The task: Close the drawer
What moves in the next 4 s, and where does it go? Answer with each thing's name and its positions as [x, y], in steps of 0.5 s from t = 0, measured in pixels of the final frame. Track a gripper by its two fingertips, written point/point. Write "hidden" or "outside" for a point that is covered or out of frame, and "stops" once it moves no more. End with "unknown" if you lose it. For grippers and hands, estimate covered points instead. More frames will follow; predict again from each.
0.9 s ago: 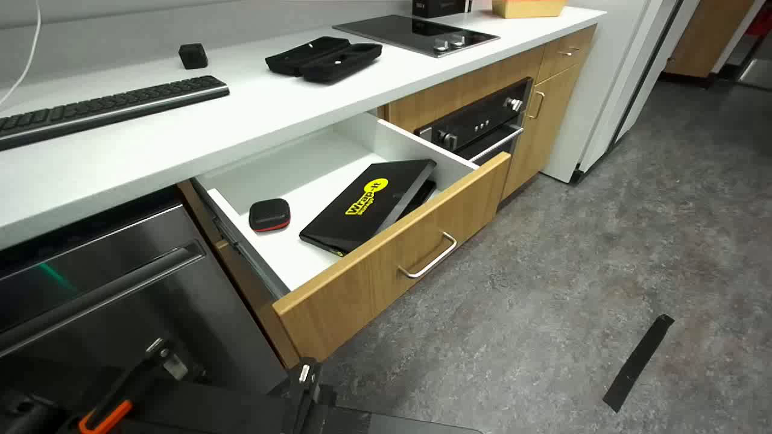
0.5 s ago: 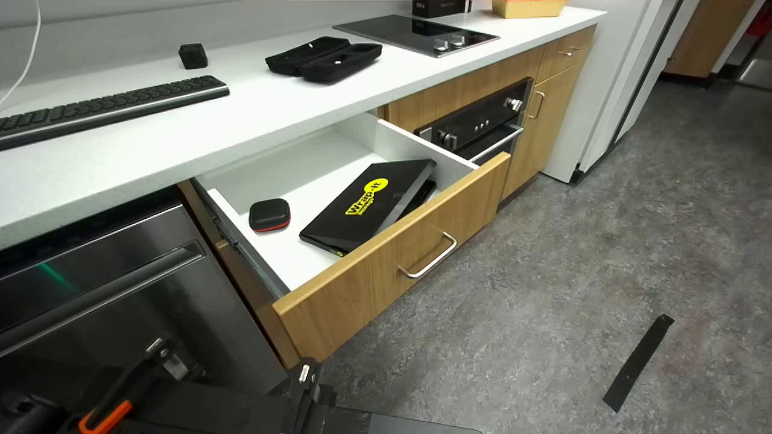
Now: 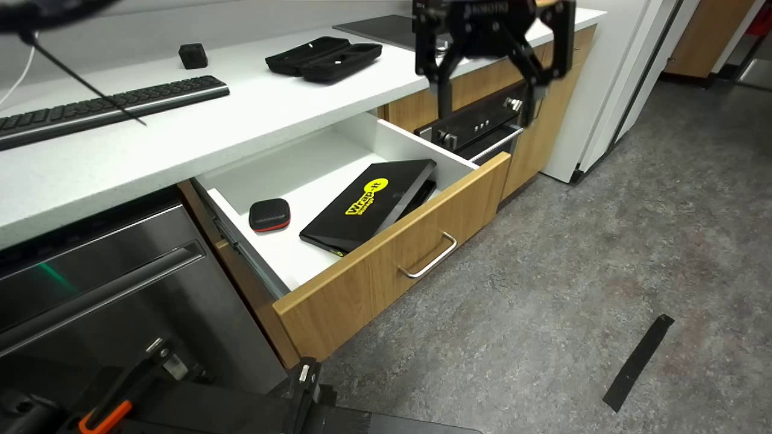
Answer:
wooden drawer with metal handle: [359, 224] [359, 224] [359, 224] [359, 224] [359, 224] [337, 210] [308, 188] [299, 182] [298, 181]
black box with yellow logo: [368, 205] [368, 205] [368, 205] [368, 205] [368, 205] [348, 190] [315, 163] [306, 155] [305, 154]
small black and red case: [269, 215] [269, 215] [269, 215] [269, 215] [269, 215] [253, 200] [229, 175] [223, 169] [222, 168]
black two-finger gripper: [445, 117]/[526, 125] [478, 226]/[545, 251] [483, 234]/[549, 260] [491, 263]/[550, 293] [464, 278]/[504, 309] [438, 246]/[474, 272] [387, 217]/[422, 236] [375, 210]/[410, 229] [374, 207]/[409, 225]

